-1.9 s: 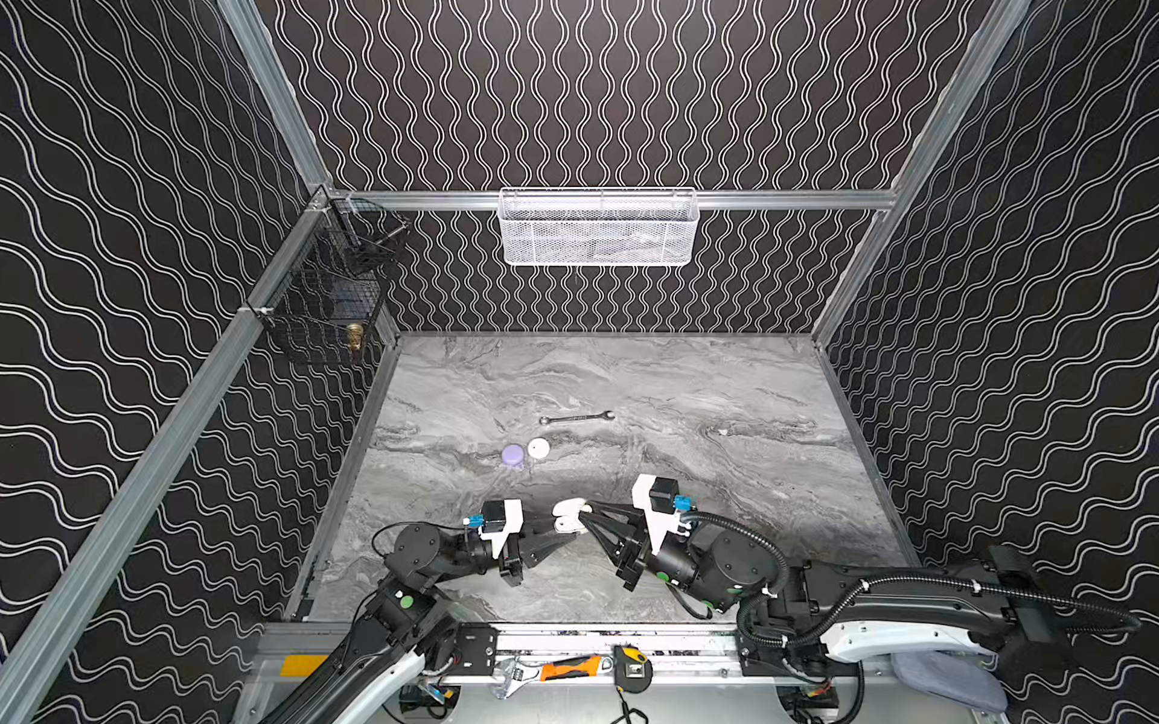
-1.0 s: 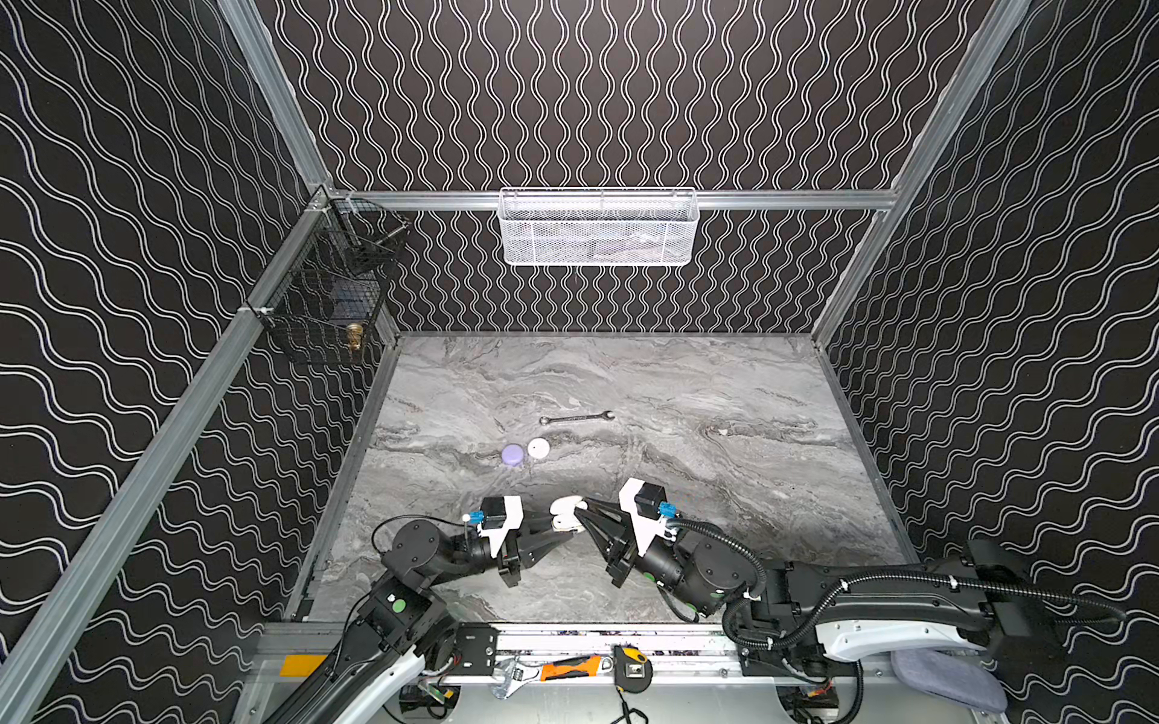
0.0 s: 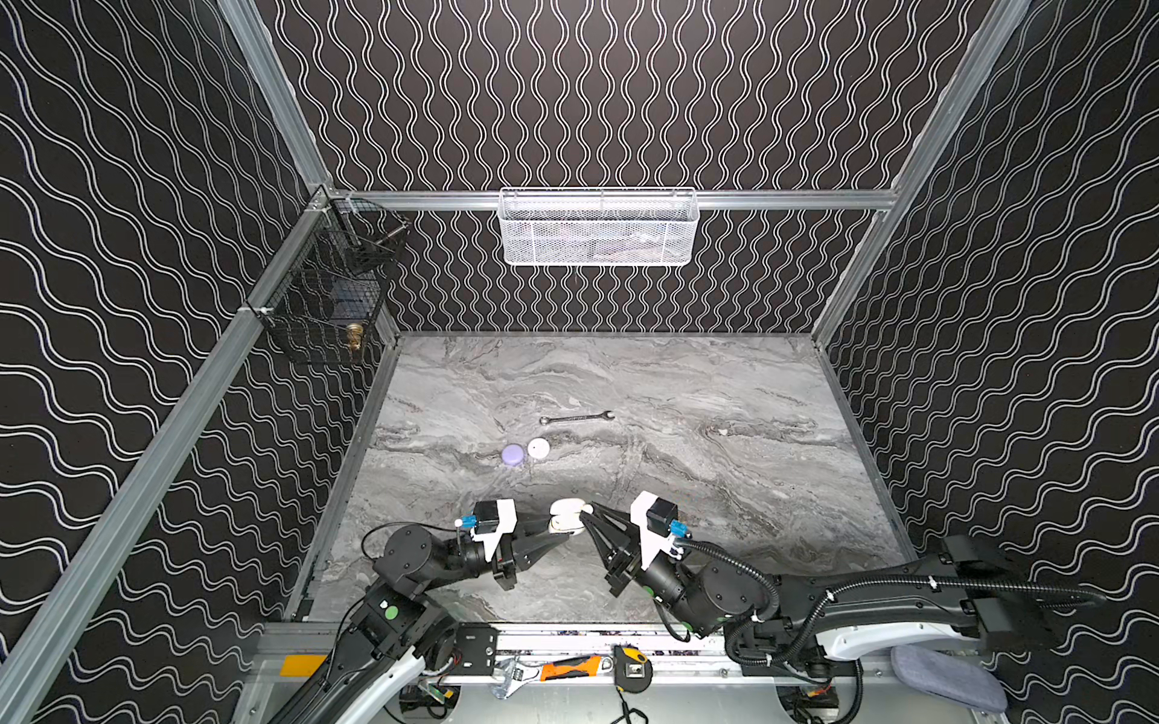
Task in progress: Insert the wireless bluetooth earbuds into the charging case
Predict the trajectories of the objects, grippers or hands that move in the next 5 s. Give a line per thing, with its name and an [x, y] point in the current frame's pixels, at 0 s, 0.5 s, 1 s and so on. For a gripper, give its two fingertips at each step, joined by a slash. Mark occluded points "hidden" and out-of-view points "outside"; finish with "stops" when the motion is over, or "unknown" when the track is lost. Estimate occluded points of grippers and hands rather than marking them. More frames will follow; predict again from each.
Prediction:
white charging case: [567, 516] [565, 513] [565, 512] [564, 512] [565, 511] [563, 511] [560, 508] [564, 492] [572, 496] [577, 506] [579, 512]
white earbud: [583, 510] [581, 510] [574, 510] [574, 509] [574, 509] [572, 509] [572, 510] [606, 594] [614, 615] stops
robot's left gripper: [563, 522]/[566, 532] [562, 519]/[565, 530] [561, 518]/[564, 529] [560, 518]/[563, 529] [560, 517]/[562, 528] [558, 518]/[561, 529] [555, 514]/[557, 525] [559, 495]/[564, 504] [567, 502]/[570, 511] [571, 515]/[573, 525] [576, 516]/[578, 527]
robot's right gripper: [583, 513]/[590, 507] [589, 514]/[594, 507] [574, 511]/[579, 504] [576, 509]/[581, 502] [575, 511]/[581, 503] [575, 509]/[581, 502] [574, 513]/[586, 498] [613, 489]/[637, 465] [593, 526]/[610, 507] [584, 505]/[596, 493] [584, 500]/[595, 488]

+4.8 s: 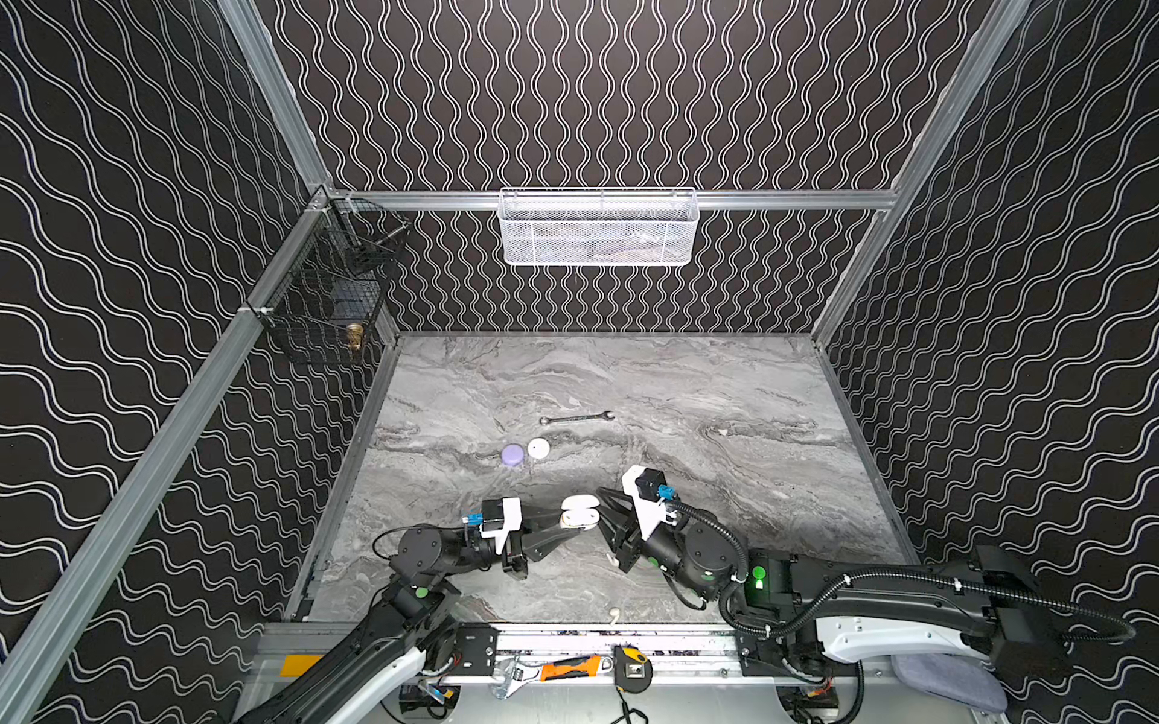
white charging case: [579, 512] [578, 512] [569, 497] [556, 485] [551, 483] stops
robot's left gripper: [575, 516]/[577, 527] [575, 518]/[577, 528] [563, 500]/[568, 508] [553, 492]/[558, 499] [549, 493]/[555, 499] stops
robot's right gripper: [586, 503]/[597, 491] [582, 500]/[593, 489] [614, 516]/[637, 501] [613, 596]/[635, 582] [599, 613]/[627, 600] [621, 620]/[647, 610] [612, 617]/[637, 605] [627, 623]/[648, 609] [618, 619]/[637, 605] [621, 604]/[639, 592] [623, 583]/[640, 574]

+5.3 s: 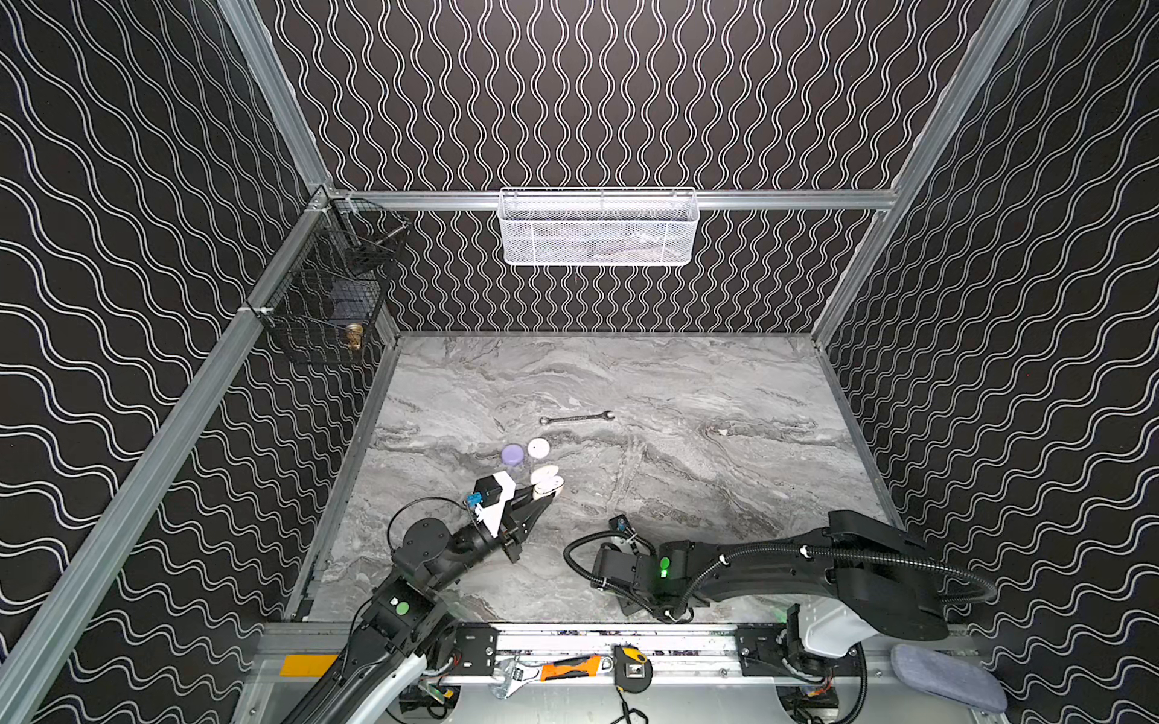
white charging case: [547, 480] [547, 480] [552, 483] [552, 492] [551, 500] [550, 506] [549, 505] [549, 502] stops
robot's left gripper: [543, 489]/[548, 496] [543, 489]/[548, 496] [549, 493]/[554, 500] [554, 504]/[558, 513] [555, 511]/[558, 522] [552, 512]/[555, 523] [552, 510]/[555, 521] [548, 510]/[552, 520] [548, 504]/[551, 514] stops
robot's right gripper: [622, 585]/[639, 576] [623, 583]/[631, 579] [618, 572]/[625, 569] [606, 492]/[613, 488] [572, 494]/[579, 487] [557, 500]/[564, 493] [562, 496]/[569, 489] [562, 496]/[568, 489] [564, 495]/[571, 488] [553, 505]/[569, 488] [561, 509]/[588, 479]

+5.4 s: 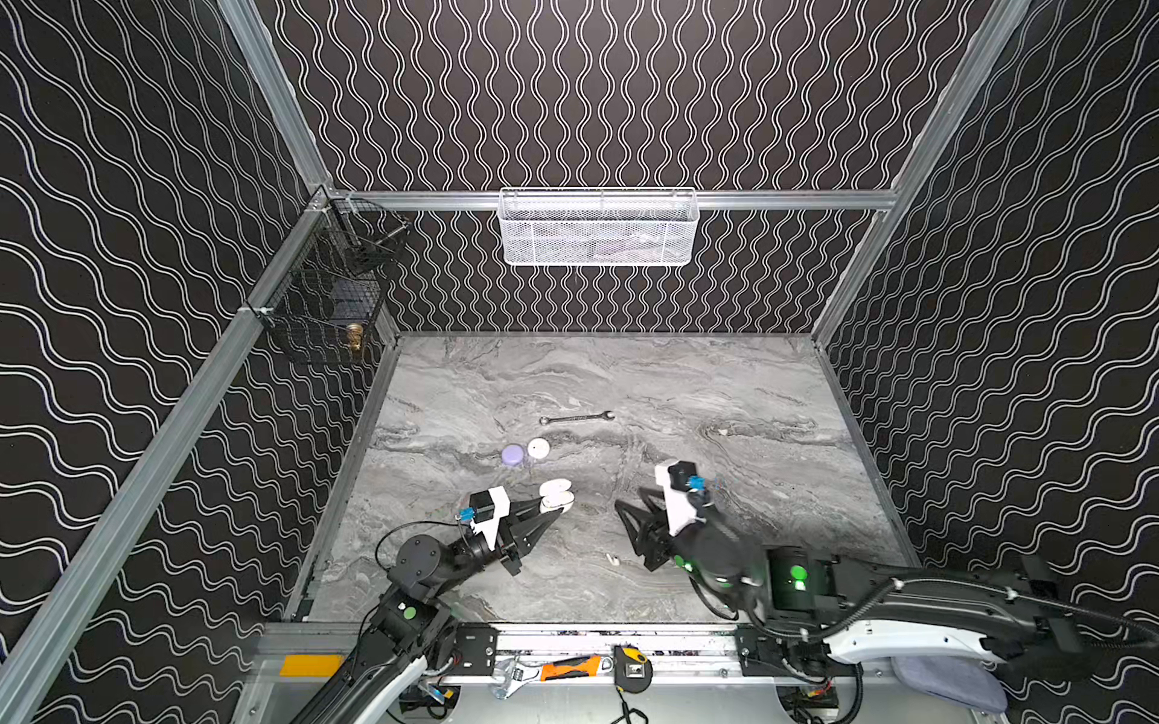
robot's right gripper: [617, 502]/[638, 489] [612, 564]/[630, 554] [617, 561]/[634, 552] [633, 557]/[651, 549] [644, 554]/[662, 549] [614, 535]/[630, 529] [593, 534]/[612, 527] [607, 552]/[626, 546] [611, 555]/[631, 549] [602, 553]/[617, 548] [605, 549]/[615, 546]

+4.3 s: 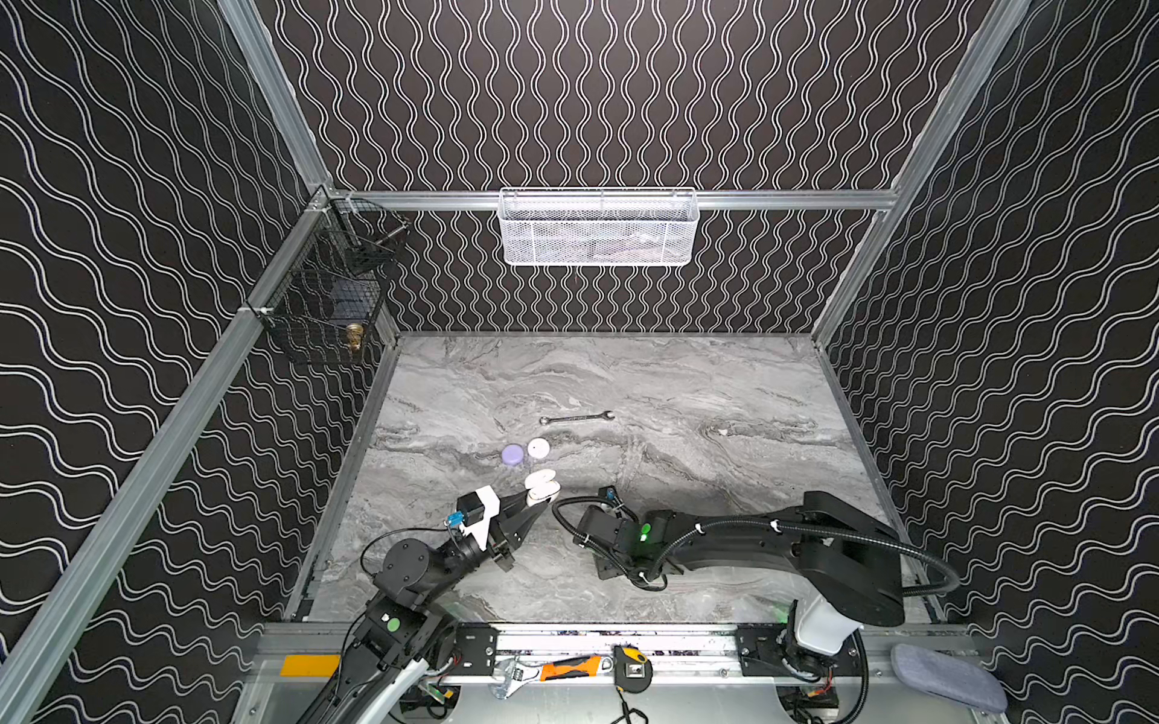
white earbud: hidden hidden hidden hidden [560, 496] [550, 493] [540, 490] stops
robot's right gripper: [602, 553]/[619, 547] [604, 552]/[617, 547] [608, 550]/[615, 547] [588, 507]/[595, 503] [559, 497]/[564, 490] [539, 501]/[544, 494] [530, 491]/[536, 484] stops

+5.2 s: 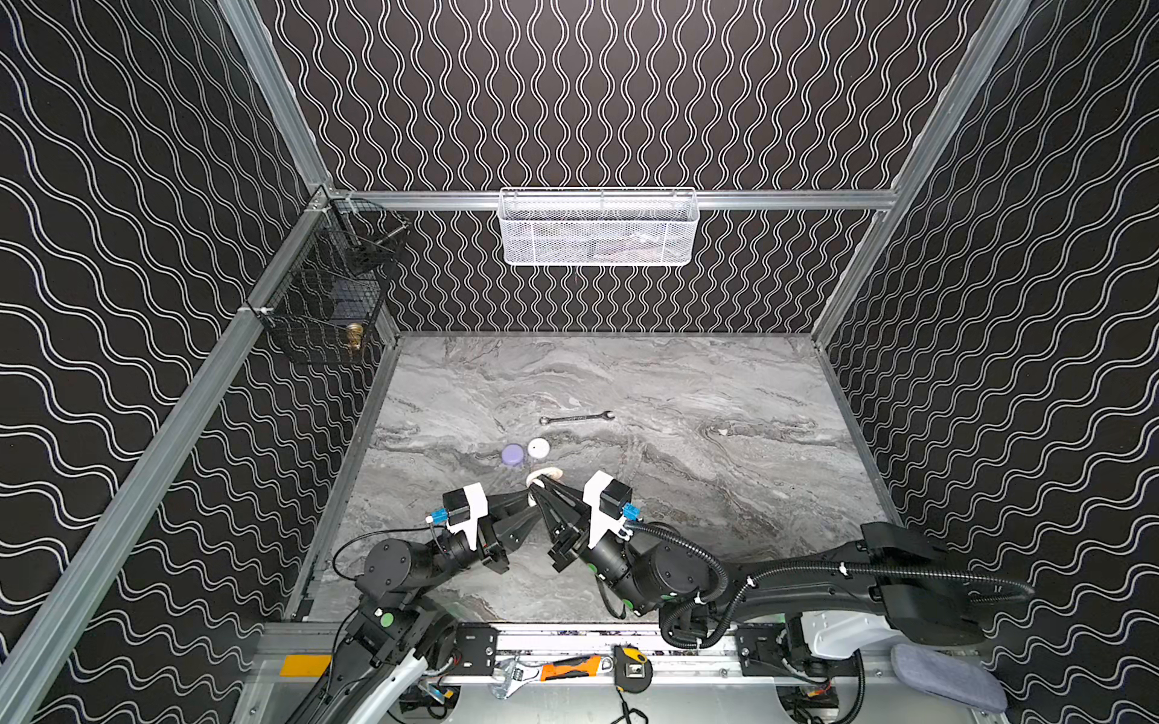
white charging case: [545, 485] [541, 485] [536, 483] [541, 487] [542, 489] [552, 501] [569, 514] [571, 516] [584, 494] [605, 495] [600, 497]
white earbud: hidden hidden [543, 485] [551, 489] [551, 491] [561, 503] [578, 518] hidden hidden hidden hidden
white earbud: [536, 483] [534, 489] [529, 492] [534, 494] [534, 496] [545, 509] [560, 521] hidden hidden hidden hidden
robot's left gripper: [541, 492]/[546, 502] [538, 493]/[543, 502] [534, 492]/[539, 501] [538, 495]/[542, 505] [537, 498]/[542, 508] [548, 507]/[552, 517] [563, 519]/[565, 531] [568, 514]/[570, 525] [576, 496]/[581, 499] [603, 502]/[608, 504] [566, 474]/[599, 484]
robot's right gripper: [533, 486]/[539, 481] [533, 491]/[538, 487] [530, 506]/[551, 485] [537, 504]/[570, 474] [547, 499]/[568, 481] [588, 463]/[605, 449] [564, 475]/[576, 462] [579, 510]/[584, 491] [717, 422]/[766, 435] [769, 440]/[817, 456] [774, 440]/[820, 455]

